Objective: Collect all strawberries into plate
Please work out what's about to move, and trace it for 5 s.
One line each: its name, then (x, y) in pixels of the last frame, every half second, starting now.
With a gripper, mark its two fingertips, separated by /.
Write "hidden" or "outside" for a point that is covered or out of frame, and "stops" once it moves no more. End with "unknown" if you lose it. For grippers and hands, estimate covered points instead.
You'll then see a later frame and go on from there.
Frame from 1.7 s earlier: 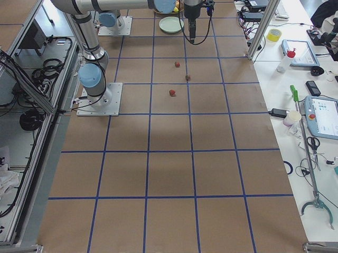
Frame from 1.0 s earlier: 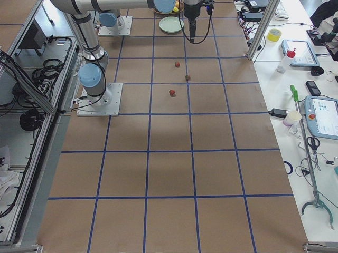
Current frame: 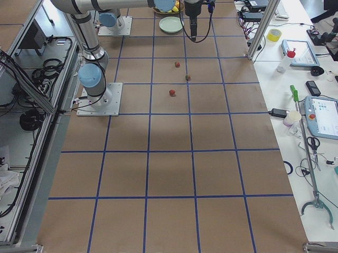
red strawberry: (177, 64) (177, 64) (177, 64) (177, 64) (177, 64) (177, 64) (177, 64) (178, 64) (179, 63) (180, 56) (180, 49)
robot's right gripper: (193, 30)/(194, 41) (193, 31)/(194, 41) (191, 33)/(191, 43) (187, 39)/(186, 49) (181, 50)/(178, 60) (178, 58)/(175, 67) (178, 61)/(175, 67) (179, 62)/(176, 68) (180, 62)/(179, 65) (180, 51)/(179, 54) (182, 44)/(180, 47)

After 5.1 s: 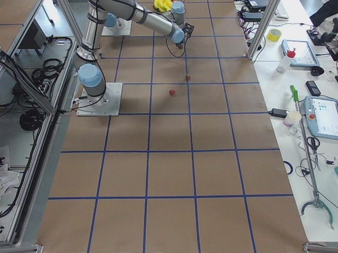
dark red-green strawberry: (188, 77) (188, 77) (188, 77) (188, 77) (188, 77) (188, 76) (188, 74) (181, 61) (174, 50) stops
robot's right gripper: (182, 44)/(180, 48) (186, 41)/(183, 50) (194, 53)/(193, 62) (192, 65)/(195, 73) (188, 74)/(190, 81) (188, 76)/(189, 82) (188, 74)/(189, 77) (180, 57)/(180, 60) (173, 47)/(173, 50) (172, 45)/(171, 50) (178, 40)/(178, 50)

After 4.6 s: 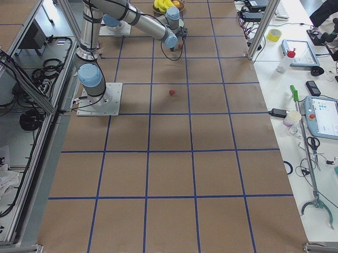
red strawberry: (172, 93) (172, 93) (172, 93) (172, 93) (172, 93) (172, 93) (172, 93) (174, 85) (178, 63) (177, 52) (175, 53)
robot's right gripper: (173, 45)/(172, 51) (181, 39)/(180, 49) (191, 39)/(190, 49) (191, 53)/(191, 63) (182, 76)/(183, 86) (174, 87)/(174, 97) (172, 91)/(171, 97) (174, 88)/(174, 91) (180, 60)/(180, 63) (178, 50)/(177, 53) (177, 47)/(175, 52)

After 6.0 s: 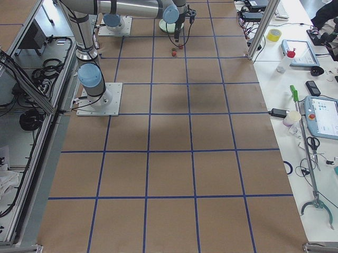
robot's left gripper: outside outside outside outside outside/(180, 3) (185, 16)/(187, 21) (186, 31)/(187, 36) (183, 39)/(183, 45) (181, 41)/(181, 47) (180, 43)/(180, 48) (180, 45)/(180, 48)
robot's right gripper: (179, 32)/(177, 42) (175, 14)/(173, 23) (177, 12)/(175, 21) (183, 19)/(183, 29) (185, 25)/(184, 36) (188, 29)/(188, 40) stops

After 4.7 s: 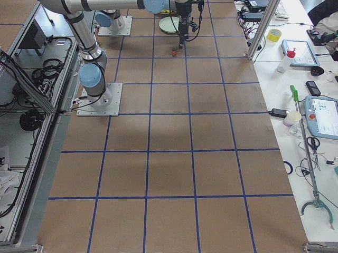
red strawberry: (181, 46) (181, 46) hidden hidden hidden (164, 24) stops
robot's left gripper: (180, 43)/(180, 48) (180, 45)/(180, 47) (188, 32)/(188, 34) (184, 18)/(184, 20) (175, 19)/(175, 21) (172, 19)/(173, 23) (178, 16)/(180, 21) (183, 25)/(183, 31) (179, 34)/(177, 40) (177, 40)/(173, 45) (176, 44)/(172, 49)

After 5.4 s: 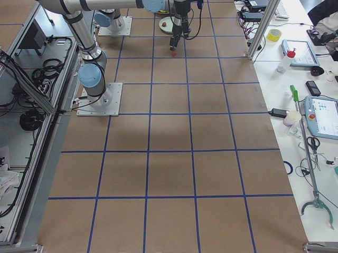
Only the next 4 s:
dark red-green strawberry: (174, 50) hidden hidden hidden hidden hidden (174, 22) stops
robot's left gripper: (175, 47)/(171, 50) (173, 49)/(171, 51) (178, 44)/(176, 46) (184, 25)/(183, 27) (178, 18)/(178, 20) (175, 19)/(174, 21) (175, 16)/(174, 20) (178, 21)/(177, 25) (179, 32)/(177, 36)

